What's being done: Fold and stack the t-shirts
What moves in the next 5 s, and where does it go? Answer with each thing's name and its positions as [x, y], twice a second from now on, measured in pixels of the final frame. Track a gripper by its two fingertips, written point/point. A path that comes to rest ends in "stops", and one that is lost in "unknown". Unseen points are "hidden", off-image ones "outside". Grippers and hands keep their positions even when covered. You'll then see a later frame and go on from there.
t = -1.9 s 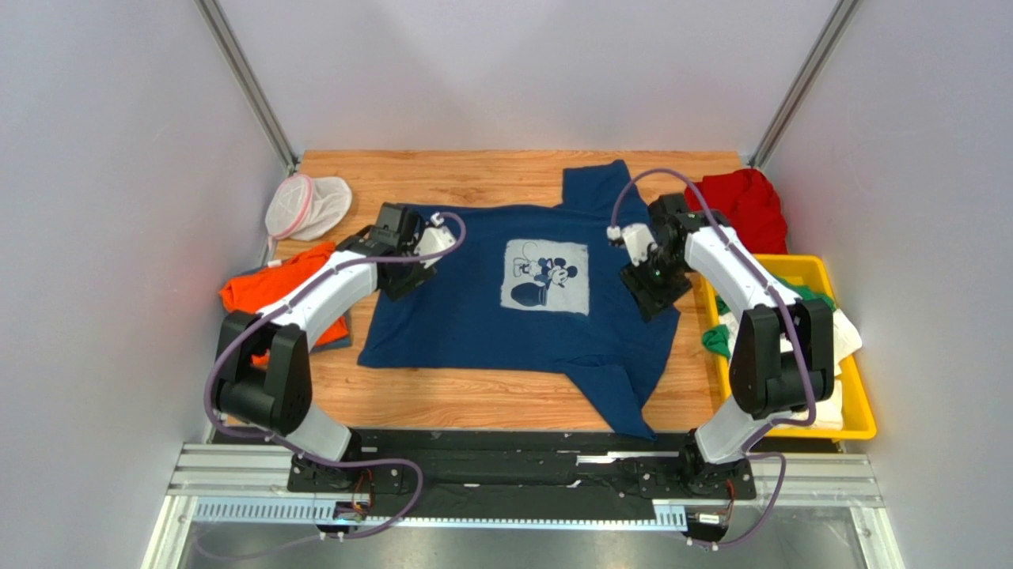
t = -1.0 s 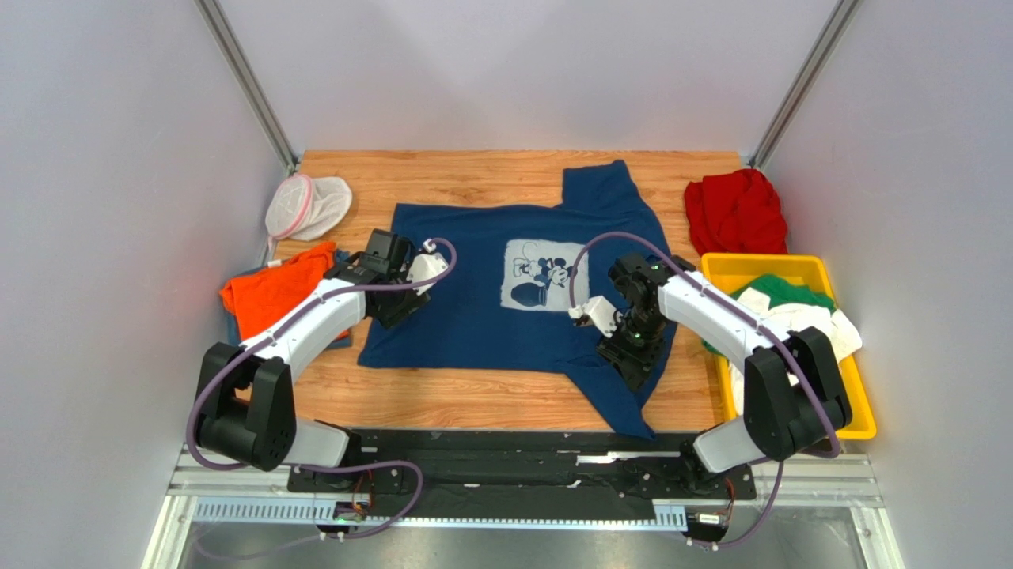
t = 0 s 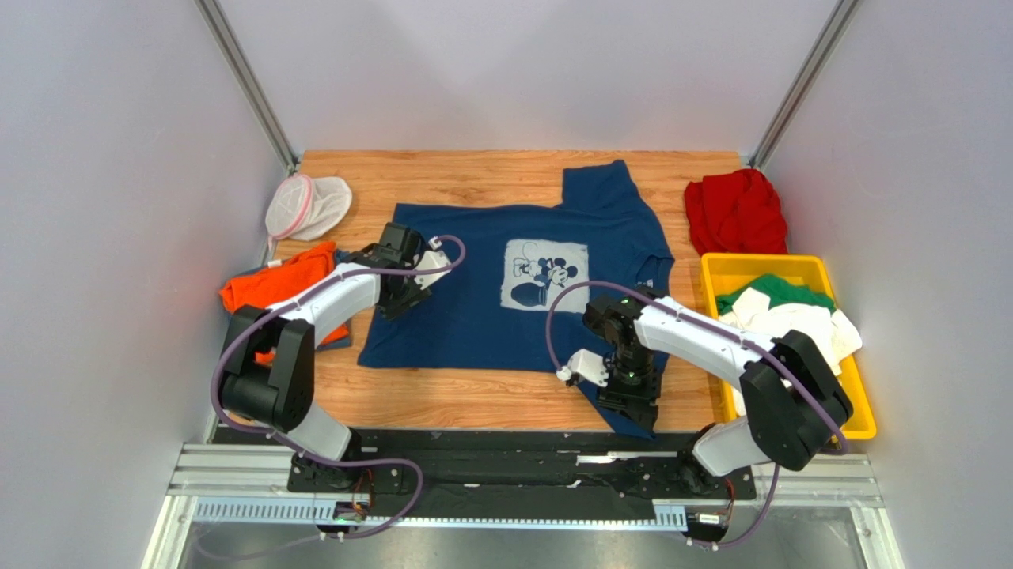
navy Mickey Mouse t-shirt: [535, 288] [535, 288] [535, 288] [535, 288] [535, 288] [535, 286] [535, 286] [535, 285] [535, 280] [535, 273] [535, 267]
robot's left gripper: [376, 291]/[389, 311] [374, 289]/[387, 308] [374, 288]/[386, 308] [374, 288]/[386, 307] [373, 299]/[384, 317] [365, 335]/[373, 355] [361, 346]/[367, 365] [365, 360]/[365, 360] [366, 337]/[366, 337] [374, 309]/[374, 309] [379, 296]/[379, 296]
robot's right gripper: [648, 430]/[649, 412] [643, 436]/[642, 418] [642, 438]/[641, 425] [637, 430]/[637, 427] [639, 421]/[639, 421] [643, 407]/[643, 407] [645, 405]/[645, 405] [646, 397]/[646, 397] [646, 359]/[646, 359] [658, 314]/[658, 314] [654, 281]/[654, 281]

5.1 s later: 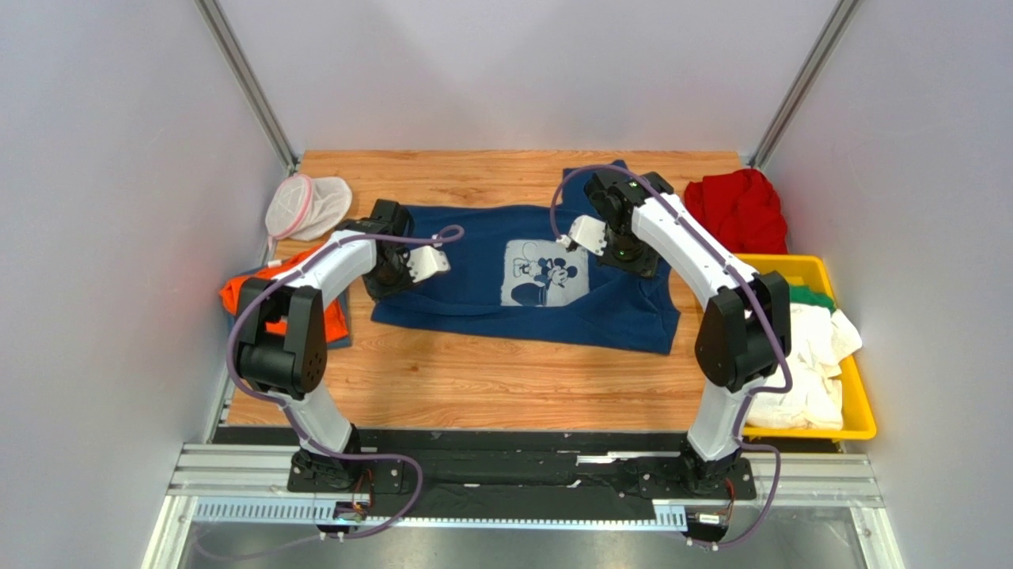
robot's left gripper: [379, 296]/[379, 296] [378, 296]/[378, 296] [379, 278]/[379, 278] [380, 283]/[380, 283] [381, 284]/[381, 284] [381, 275]/[381, 275] [378, 273]/[378, 274] [374, 263]/[382, 278] [372, 250]/[389, 279] stops
robot's right gripper: [651, 275]/[651, 275] [646, 255]/[646, 255] [658, 250]/[658, 250] [653, 249]/[653, 249] [651, 245]/[651, 245] [655, 265]/[655, 264] [654, 256]/[658, 247] [648, 249]/[656, 237] [628, 264]/[646, 245] [620, 277]/[636, 258] [613, 270]/[628, 252]

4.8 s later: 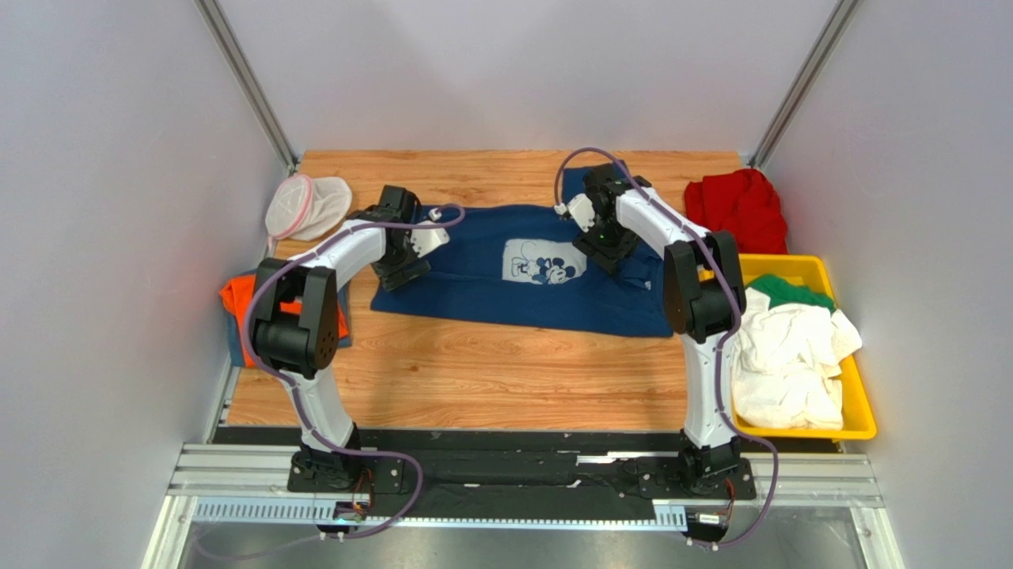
robot's left gripper: [371, 255]/[388, 285] [370, 257]/[387, 286] [372, 256]/[388, 286] [371, 256]/[388, 285] [373, 249]/[390, 278] [373, 243]/[391, 271] [368, 230]/[390, 259] [373, 189]/[403, 218] [385, 203]/[412, 231] [385, 222]/[411, 252] [394, 245]/[416, 277]
robot's right gripper: [613, 273]/[628, 256] [614, 268]/[630, 250] [619, 260]/[636, 241] [618, 263]/[634, 245] [620, 265]/[636, 246] [630, 259]/[648, 240] [636, 239]/[657, 221] [632, 198]/[660, 187] [619, 229]/[645, 219] [623, 228]/[651, 217] [618, 270]/[643, 256]

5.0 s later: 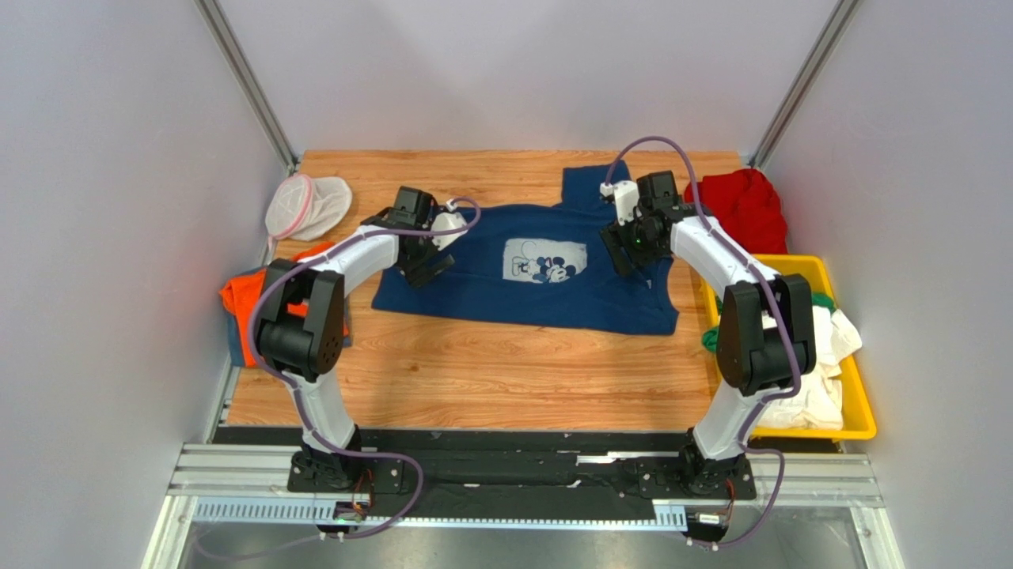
navy Mickey Mouse t-shirt: [535, 259] [535, 259] [533, 269] [532, 290] [530, 315] stops
robot's left gripper: [395, 246]/[416, 278] [395, 250]/[415, 282] [390, 255]/[409, 288] [387, 278]/[405, 314] [380, 308]/[399, 344] [384, 270]/[409, 307] [407, 226]/[430, 260] [396, 225]/[421, 257] [396, 225]/[420, 258] [395, 225]/[419, 258] [394, 234]/[416, 266]
robot's right gripper: [618, 270]/[643, 256] [617, 288]/[640, 274] [614, 305]/[635, 287] [619, 331]/[638, 311] [625, 358]/[643, 335] [623, 296]/[648, 272] [607, 214]/[635, 203] [601, 215]/[628, 208] [606, 204]/[633, 198] [607, 212]/[628, 208] [613, 214]/[618, 213]

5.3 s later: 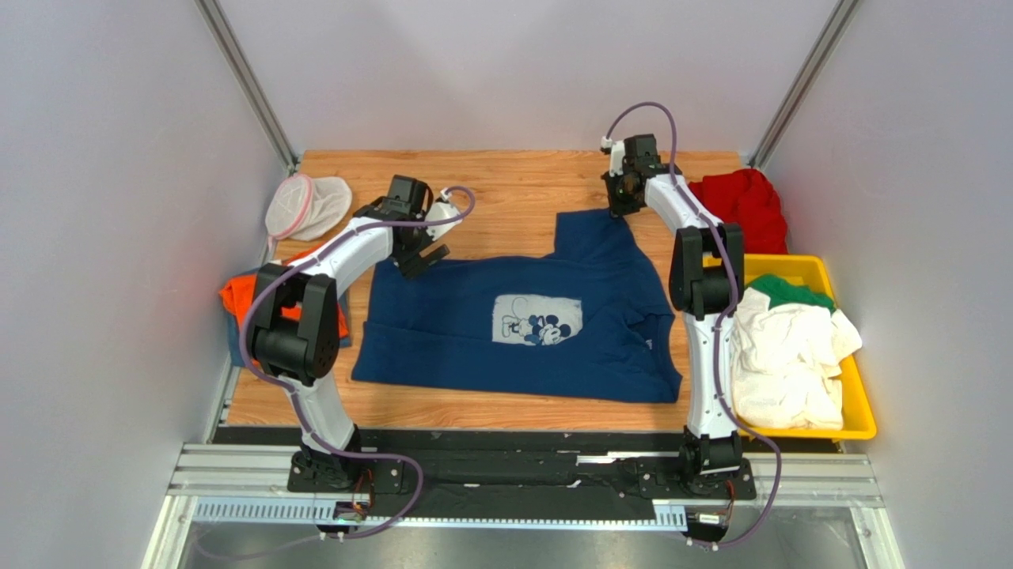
navy Mickey Mouse t-shirt: [530, 319] [530, 319] [530, 319] [529, 320] [527, 321] [522, 324] [518, 332] [516, 339] stops
robot's left gripper: [386, 237]/[409, 269] [382, 230]/[405, 255] [381, 248]/[398, 265] [389, 263]/[391, 265] [387, 261]/[387, 261] [382, 261]/[382, 261] [381, 272]/[381, 272] [377, 289]/[377, 289] [379, 302]/[379, 302] [377, 309]/[377, 309] [371, 311]/[375, 316]
robot's right gripper: [615, 215]/[615, 215] [617, 223]/[617, 223] [618, 209]/[618, 209] [619, 219]/[619, 219] [621, 222]/[621, 222] [619, 235]/[619, 235] [632, 267]/[632, 267] [639, 307]/[639, 307] [636, 326]/[636, 326] [638, 334]/[638, 334] [638, 347]/[638, 347]

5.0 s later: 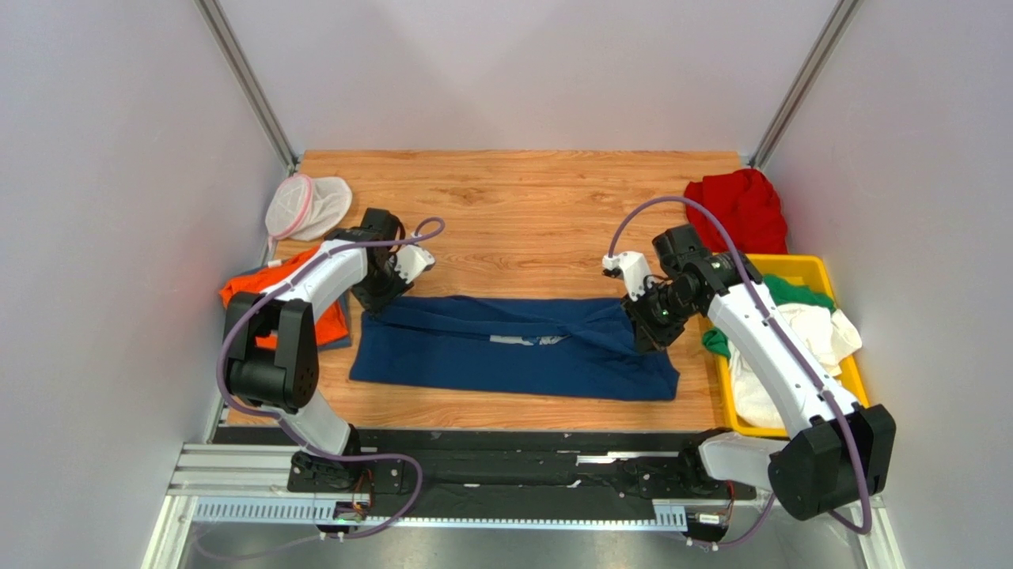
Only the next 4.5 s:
robot's left gripper: [370, 309]/[376, 316] [370, 314]/[378, 322] [365, 335]/[372, 343] [364, 332]/[371, 341] [353, 338]/[362, 350] [353, 337]/[361, 348] [356, 329]/[364, 340] stops
robot's right gripper: [638, 350]/[638, 350] [644, 361]/[644, 361] [647, 391]/[659, 377] [631, 361]/[645, 345] [614, 341]/[626, 327] [616, 335]/[616, 335] [588, 354]/[588, 354] [580, 380]/[586, 365] [619, 341]/[632, 325] [629, 334]/[642, 321]

